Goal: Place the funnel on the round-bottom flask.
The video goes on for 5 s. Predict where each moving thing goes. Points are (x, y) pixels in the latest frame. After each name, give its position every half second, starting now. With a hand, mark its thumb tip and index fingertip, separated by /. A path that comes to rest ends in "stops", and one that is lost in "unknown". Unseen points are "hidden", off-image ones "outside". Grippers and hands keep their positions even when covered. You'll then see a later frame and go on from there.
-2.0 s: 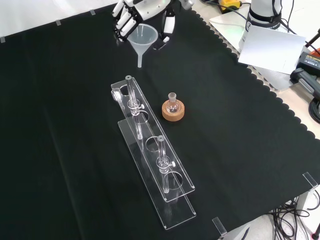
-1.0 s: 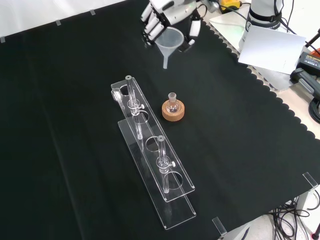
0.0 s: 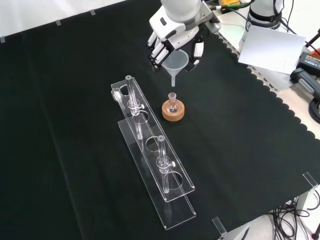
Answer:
translucent plastic funnel: (175, 64) (174, 67) (174, 69) (173, 75) (173, 75) (172, 77) (172, 79) (172, 82) stops
white robot hand: (186, 70)/(154, 70) (186, 73)/(154, 73) (186, 75)/(155, 76) (185, 81)/(154, 81) (184, 82)/(153, 83) (183, 83)/(153, 84) (183, 85)/(153, 86) (183, 87)/(153, 88) stops

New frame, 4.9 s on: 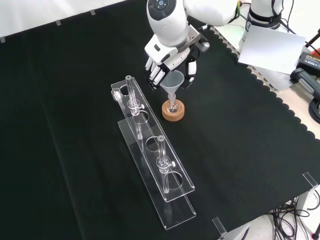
white robot hand: (183, 88)/(154, 90) (183, 89)/(154, 91) (184, 88)/(154, 91) (185, 87)/(154, 91) (186, 88)/(154, 92) (186, 90)/(154, 94) (186, 91)/(154, 95) (186, 91)/(154, 95) (186, 92)/(154, 96) (186, 92)/(154, 96) (189, 91)/(152, 93)

